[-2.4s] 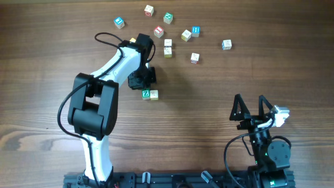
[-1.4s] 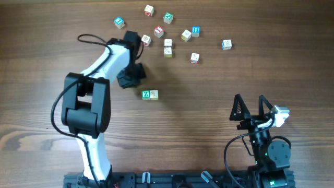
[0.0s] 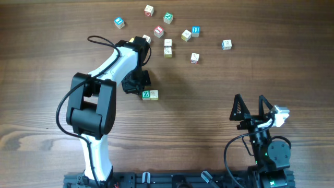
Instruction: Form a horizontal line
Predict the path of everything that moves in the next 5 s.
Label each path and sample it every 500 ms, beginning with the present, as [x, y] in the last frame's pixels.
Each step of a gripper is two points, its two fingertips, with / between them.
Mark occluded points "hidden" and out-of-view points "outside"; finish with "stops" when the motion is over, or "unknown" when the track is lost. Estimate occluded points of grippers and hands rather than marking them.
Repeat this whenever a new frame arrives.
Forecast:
robot's left gripper: [139, 94]/[139, 94] [142, 93]/[142, 93] [121, 92]/[121, 92] [94, 89]/[101, 85] [78, 97]/[96, 82] stops
robot's right gripper: [238, 95]/[260, 96] [238, 95]/[260, 96] [238, 95]/[260, 96] [237, 95]/[260, 96] [238, 95]/[260, 96] [238, 95]/[260, 96] [238, 95]/[260, 96] [236, 95]/[258, 94] [259, 29]/[295, 31] outside outside

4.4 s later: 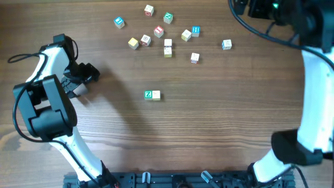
white block with blue side: [226, 45] [226, 45] [226, 45] [226, 45] [227, 45] [228, 46] [227, 47] [221, 51] [201, 73] [193, 83] [186, 83]
robot's right gripper: outside outside outside [210, 26]/[233, 28] [224, 43]/[238, 43] [223, 46]/[232, 46] [228, 42]/[235, 42] [224, 47]/[231, 47] [190, 86]/[196, 85] [189, 87]/[195, 86] [180, 85]/[186, 85]

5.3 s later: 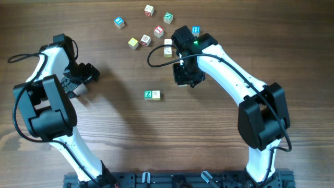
white block with blue side: [183, 82] [183, 82] [183, 81] [183, 86] [181, 89] [177, 92] [171, 98] [169, 103] stops
robot's right gripper: [180, 83]/[186, 83] [180, 83]/[187, 82] [181, 83]/[188, 82] [180, 86]/[186, 85] [175, 89]/[189, 88] [174, 90]/[180, 90] [165, 101]/[172, 100] [166, 102]/[173, 102] [166, 102]/[174, 102] [162, 102]/[178, 101] [161, 100]/[184, 101]

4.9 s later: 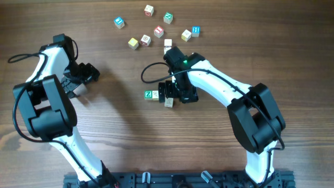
white block with blue side: [169, 102] [169, 102] [169, 102] [169, 102] [169, 102] [169, 102] hidden hidden hidden [168, 96] [166, 96]
robot's right gripper: [161, 101]/[184, 101] [162, 97]/[185, 97] [169, 85]/[191, 87] [168, 78]/[190, 80] [167, 76]/[189, 78] [172, 84]/[180, 85] [178, 115]/[178, 115] [175, 116]/[175, 116] [169, 111]/[170, 111] [170, 109]/[173, 109] [171, 102]/[171, 102]

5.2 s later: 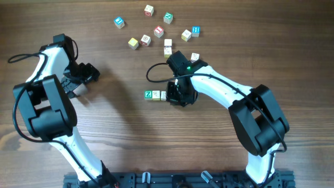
robot's right gripper: [172, 103]/[172, 104] [171, 95]/[172, 96] [170, 94]/[171, 94] [170, 94]/[171, 94] [170, 94]/[172, 94] [185, 94]/[185, 94] outside [172, 23]/[184, 24] [150, 46]/[164, 47] [159, 48]/[176, 49] [156, 50]/[173, 50]

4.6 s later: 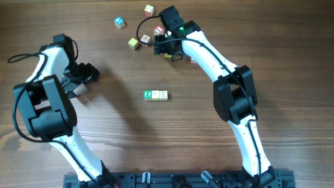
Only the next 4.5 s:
robot's right gripper: [156, 49]/[173, 50] [155, 50]/[172, 50] [163, 50]/[176, 50] [166, 48]/[173, 48] [168, 52]/[175, 52] [168, 51]/[178, 50] [166, 49]/[177, 48] [167, 52]/[179, 51] stops

